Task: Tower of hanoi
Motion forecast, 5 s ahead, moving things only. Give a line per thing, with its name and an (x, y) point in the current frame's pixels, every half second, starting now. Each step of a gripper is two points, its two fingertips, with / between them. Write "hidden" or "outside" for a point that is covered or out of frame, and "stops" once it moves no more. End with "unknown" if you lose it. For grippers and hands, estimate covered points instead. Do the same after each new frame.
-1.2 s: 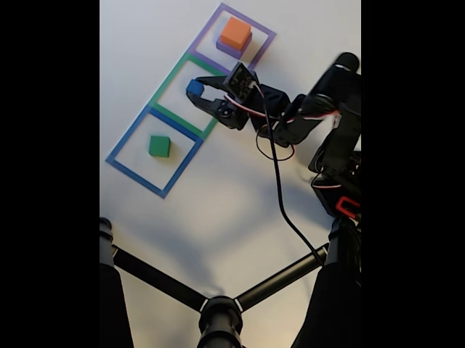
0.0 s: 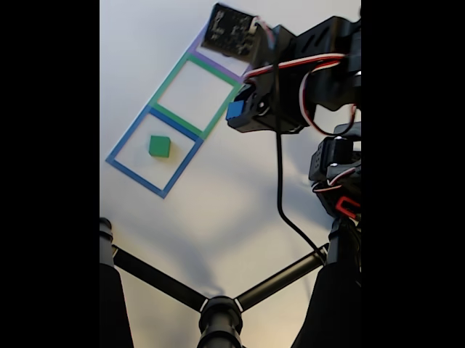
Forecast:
small blue cube: (236, 112) (201, 125) (165, 137) (157, 139) (154, 138) (157, 140) stops
black robot gripper: (229, 123)/(238, 101) (194, 134)/(201, 114) (160, 146)/(163, 127) (151, 147)/(154, 129) (148, 145)/(152, 128) (150, 149)/(154, 130) (150, 160)/(157, 130) (182, 121)/(194, 92) (222, 70)/(241, 45) (262, 24)/(288, 4) (303, 15)/(330, 0)

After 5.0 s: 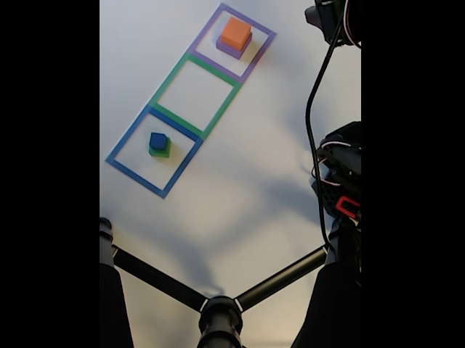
orange cube: (235, 33) (235, 33) (235, 33) (235, 33) (235, 33) (235, 33) (235, 33) (236, 33) (238, 31) (235, 33) (226, 27)
black robot gripper: (306, 14)/(331, 0) (261, 36)/(307, 0) (238, 44)/(286, 9) (223, 53)/(270, 19) (217, 54)/(262, 20) (210, 53)/(252, 18) (207, 49)/(246, 19) (213, 40)/(245, 19) (219, 34)/(244, 18) (218, 35)/(241, 20) (209, 33)/(232, 15)

